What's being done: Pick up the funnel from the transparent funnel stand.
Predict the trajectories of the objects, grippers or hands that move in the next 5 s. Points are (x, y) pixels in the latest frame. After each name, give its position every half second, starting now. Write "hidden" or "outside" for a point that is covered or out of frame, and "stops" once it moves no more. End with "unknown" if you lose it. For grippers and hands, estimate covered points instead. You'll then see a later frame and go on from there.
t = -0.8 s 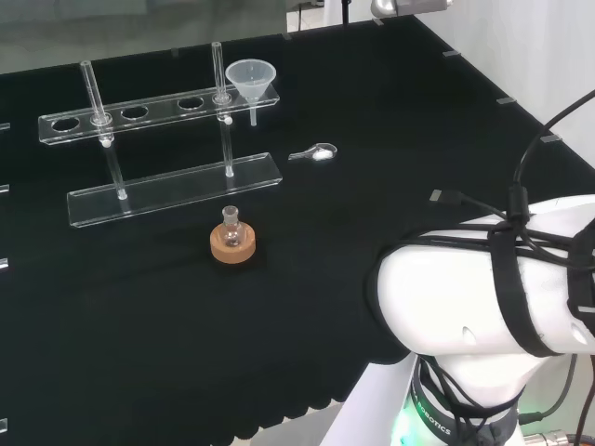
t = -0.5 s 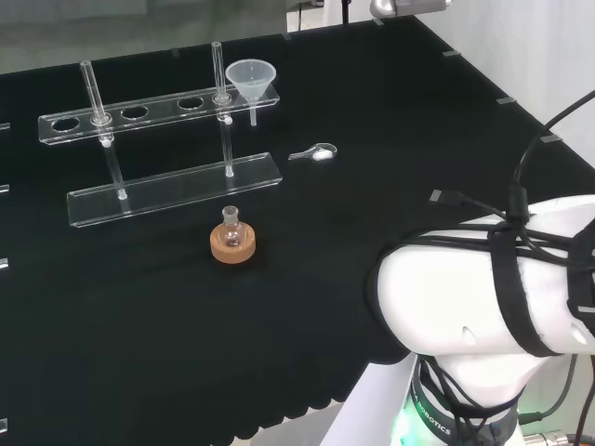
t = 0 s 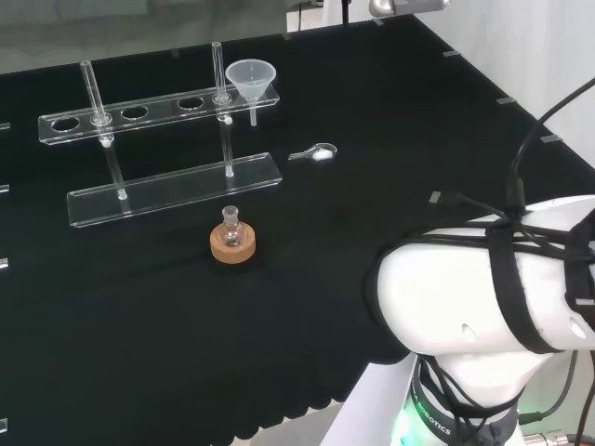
robot's hand: outside outside outside outside outside (243, 16) (236, 36) (237, 63) (241, 66) (242, 67) (241, 71)

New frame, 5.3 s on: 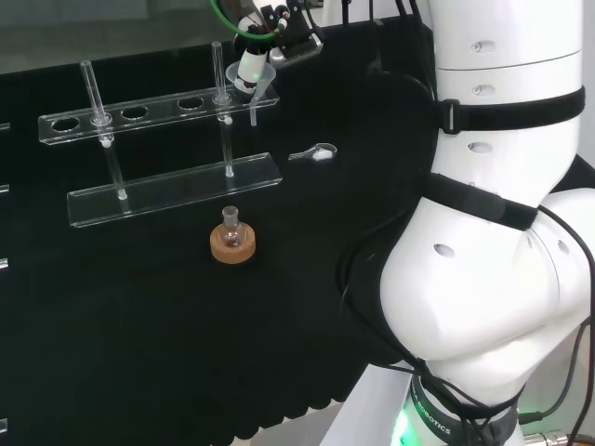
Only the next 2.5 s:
translucent plastic funnel: (251, 84) (251, 84) (251, 84) (248, 63) (247, 46) (247, 32)
robot's hand: (242, 72) (249, 76) (253, 78) (257, 73) (248, 38) (252, 23)

